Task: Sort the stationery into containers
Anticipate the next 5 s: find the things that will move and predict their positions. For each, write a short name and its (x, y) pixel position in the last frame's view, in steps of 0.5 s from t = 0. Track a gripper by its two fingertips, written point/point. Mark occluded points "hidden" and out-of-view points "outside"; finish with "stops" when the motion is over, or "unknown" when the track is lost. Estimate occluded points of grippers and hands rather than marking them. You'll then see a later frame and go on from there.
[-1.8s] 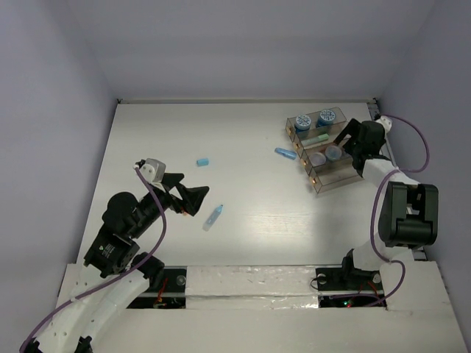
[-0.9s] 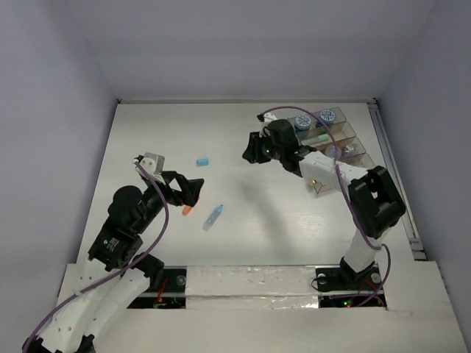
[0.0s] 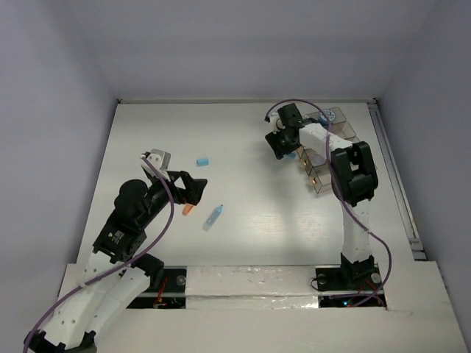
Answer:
blue correction tape: (286, 153) (277, 157) (291, 146) (329, 166) (332, 176) (327, 177) hidden (326, 177) stops
robot's left gripper: (181, 172)/(206, 179) (182, 173)/(207, 180) (183, 173)/(207, 182) (183, 175)/(206, 188) (183, 175)/(207, 188) (183, 175)/(206, 188) (169, 173)/(195, 181) (156, 172)/(184, 176) stops
robot's right gripper: (277, 158)/(287, 151) (274, 160)/(277, 158) (290, 145)/(295, 144) (335, 162)/(340, 165) (335, 166)/(342, 170) (328, 159)/(339, 165) (217, 188)/(231, 184) (182, 210)/(196, 203) (176, 206)/(190, 198) (176, 201)/(187, 194) (180, 197)/(186, 194)

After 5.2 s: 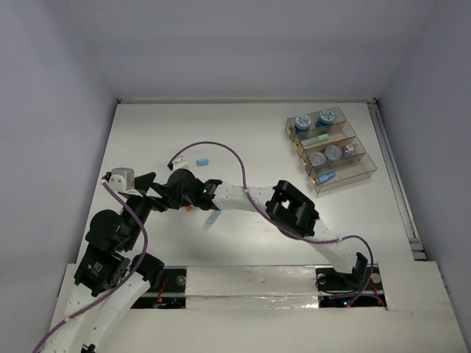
orange correction tape: (186, 201) (208, 173) (301, 157) (337, 169) (334, 178) (330, 181) (330, 182) (330, 182) hidden hidden hidden
robot's left gripper: (155, 172)/(183, 176) (156, 172)/(183, 176) (167, 173)/(194, 180) (175, 173)/(201, 182) (177, 174)/(202, 183) (187, 176)/(211, 182) (201, 185)/(214, 187) (206, 206)/(221, 210) (202, 224)/(217, 228) (209, 226)/(217, 228) (214, 227)/(218, 228)
robot's right gripper: (181, 196)/(186, 193) (203, 167)/(209, 166) (317, 148)/(323, 150) (342, 160)/(346, 164) (340, 164)/(345, 169) (328, 155)/(344, 168) (291, 162)/(309, 166) (284, 168)/(300, 168) stops

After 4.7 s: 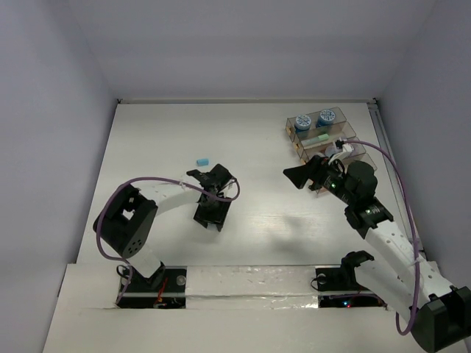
blue highlighter: (213, 218) (215, 215) hidden (202, 158) (194, 154) stops
robot's left gripper: (209, 226)/(220, 229) (216, 225)/(220, 226) (215, 198)/(220, 199) (204, 172)/(209, 173) (197, 166)/(201, 167) stops
robot's right gripper: (283, 170)/(297, 168) (284, 170)/(297, 168) (276, 177)/(285, 176) (240, 173)/(250, 170) (206, 172)/(222, 171) (194, 161)/(210, 162) (187, 155)/(202, 156) (193, 157)/(210, 156) (185, 163)/(202, 161) (178, 162)/(192, 160) (178, 168)/(187, 165)

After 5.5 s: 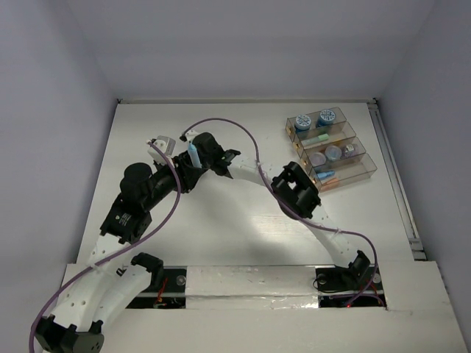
blue highlighter: (194, 156) (195, 156) (197, 156) (197, 156) (200, 157) (206, 160) (210, 162) (210, 163) (210, 163) (210, 161) (207, 163)
robot's left gripper: (197, 167)/(201, 168) (197, 167)/(201, 168) (198, 167)/(203, 169) (200, 168)/(204, 169) (202, 169)/(206, 170) (207, 172)/(211, 173) (211, 173)/(214, 175) (211, 175)/(215, 176) (211, 175)/(216, 177) (213, 173)/(220, 177) (217, 175)/(219, 176)
robot's right gripper: (185, 175)/(193, 169) (207, 181)/(213, 173) (231, 183)/(241, 170) (241, 180)/(241, 180) (224, 178)/(237, 175) (220, 155)/(229, 141) (200, 159)/(208, 148) (203, 158)/(210, 152) (204, 157)/(206, 155) (202, 156)/(203, 155) (201, 159)/(201, 158)

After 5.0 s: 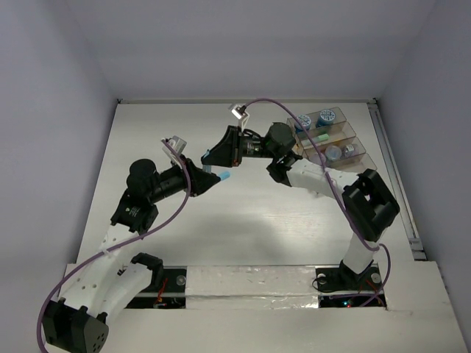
blue highlighter: (207, 163) (209, 163) (209, 162) (193, 157) (190, 157) (190, 158) (190, 158) (190, 158) (190, 158) (193, 158) (204, 157)
blue highlighter cap: (224, 176) (224, 176) (224, 176) (224, 176) (224, 176) (222, 174) (221, 174) (220, 174) (224, 175) (230, 148) (230, 136)
robot's left gripper: (217, 175)/(219, 176) (217, 175)/(219, 176) (215, 175)/(217, 176) (199, 169)/(202, 170) (195, 169)/(199, 170) (196, 170)/(199, 171) (195, 170)/(198, 171) (195, 170)/(198, 171) (195, 170)/(198, 171) (200, 171)/(203, 172) (211, 168)/(214, 168)
robot's right gripper: (201, 159)/(201, 158) (205, 157)/(204, 156) (206, 157)/(206, 156) (217, 160)/(222, 156) (220, 180)/(233, 180) (212, 174)/(226, 173) (215, 173)/(225, 170) (216, 172)/(226, 168) (221, 170)/(226, 168) (233, 148)/(239, 147) (223, 121)/(228, 120)

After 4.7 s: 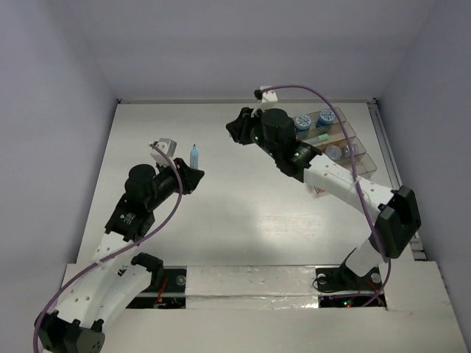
blue highlighter: (194, 158) (210, 156) (213, 156) (217, 154) (218, 154) (217, 154) (215, 154) (214, 154) (215, 155) (213, 155) hidden
blue highlighter cap: (232, 134) (229, 138) (227, 134) (223, 136) (220, 137) (216, 139) (214, 142) (214, 144) (214, 147) (215, 148) hidden
robot's left gripper: (199, 170)/(203, 171) (212, 168)/(215, 169) (214, 168)/(218, 168) (219, 166)/(222, 167) (219, 166)/(223, 167) (217, 166)/(221, 167) (216, 165)/(220, 166) (216, 166)/(219, 167) (216, 167)/(220, 168) (214, 167)/(217, 168) (210, 171)/(214, 172)
robot's right gripper: (229, 124)/(234, 123) (225, 127)/(230, 127) (224, 123)/(229, 122) (219, 126)/(224, 126) (216, 126)/(220, 126) (210, 131)/(215, 131) (212, 132)/(217, 131) (211, 136)/(217, 135) (211, 140)/(216, 140) (212, 141)/(216, 141) (211, 147)/(215, 147)

